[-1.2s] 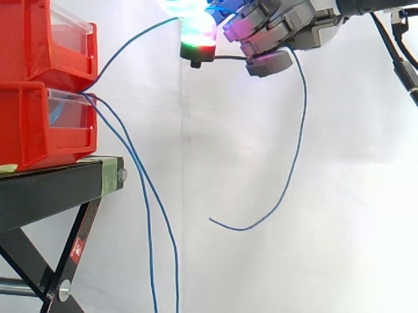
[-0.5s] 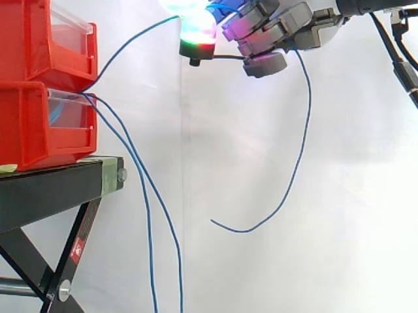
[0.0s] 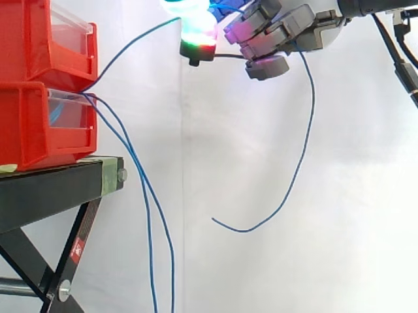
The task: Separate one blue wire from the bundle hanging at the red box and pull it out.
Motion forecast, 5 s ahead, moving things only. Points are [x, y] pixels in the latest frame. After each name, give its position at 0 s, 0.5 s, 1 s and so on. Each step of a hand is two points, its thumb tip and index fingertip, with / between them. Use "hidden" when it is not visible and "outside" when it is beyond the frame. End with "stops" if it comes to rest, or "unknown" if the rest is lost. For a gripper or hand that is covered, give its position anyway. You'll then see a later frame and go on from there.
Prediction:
blue wire: [237, 103] [238, 102] [235, 100] [231, 100] [239, 110] [243, 126] [244, 133] [246, 135] [249, 138] [250, 138] [251, 141]
five-fingered robot hand: [189, 13]/[199, 16] [187, 10]/[199, 14] [186, 8]/[196, 13] [187, 12]/[195, 17] [194, 25]/[199, 30] [208, 60]/[212, 63] [215, 78]/[218, 79] stops

